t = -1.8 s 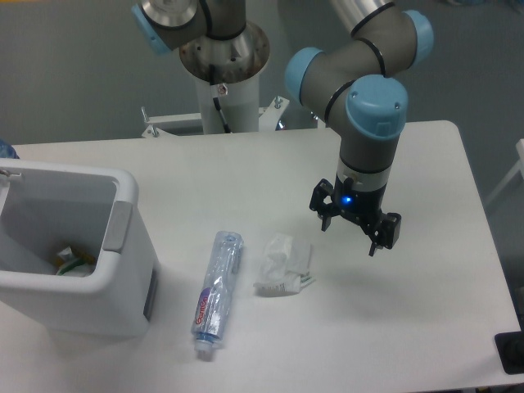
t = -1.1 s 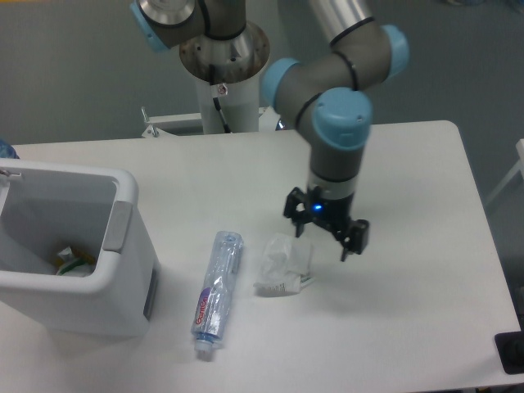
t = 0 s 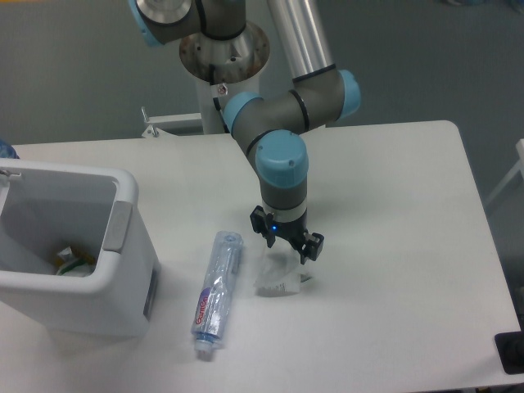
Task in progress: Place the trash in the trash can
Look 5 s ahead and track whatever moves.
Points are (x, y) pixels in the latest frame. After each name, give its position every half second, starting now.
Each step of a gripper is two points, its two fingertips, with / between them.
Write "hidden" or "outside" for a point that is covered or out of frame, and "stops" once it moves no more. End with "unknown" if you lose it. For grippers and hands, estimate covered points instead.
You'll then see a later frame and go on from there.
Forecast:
crumpled white plastic wrapper: (283, 266) (280, 269) (277, 273) (268, 286) (202, 259) (89, 219) (63, 226) (83, 251) stops
gripper: (307, 261)/(274, 244) (292, 261)/(292, 261) (293, 266)/(293, 266) (290, 274)/(290, 274) (241, 243)/(241, 243) (106, 190)/(106, 190) (78, 202)/(19, 170) (178, 242)/(115, 219) (257, 308)/(200, 297) (265, 326)/(213, 319) (245, 338)/(197, 330)

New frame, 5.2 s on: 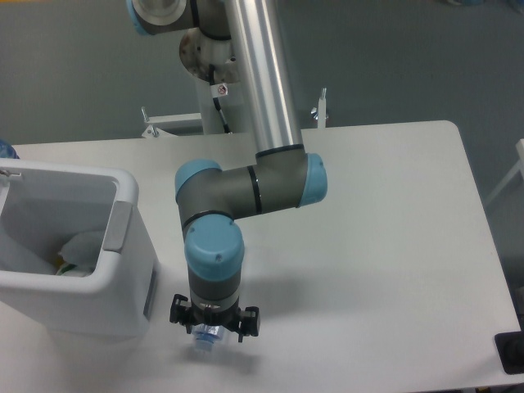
clear plastic water bottle: (218, 291) (219, 292) (217, 292) (240, 311) (229, 308) (155, 265) (41, 243) (7, 241) (42, 258) (50, 262) (50, 262)
gripper: (239, 337)/(192, 329) (238, 338)/(195, 330) (220, 337)/(209, 335) (246, 351)/(238, 350) (242, 354)/(232, 351) (160, 300)/(146, 294) (34, 269)/(17, 259) (6, 277)/outside (48, 281)/outside (258, 302)/(194, 274) (361, 281)/(305, 264)

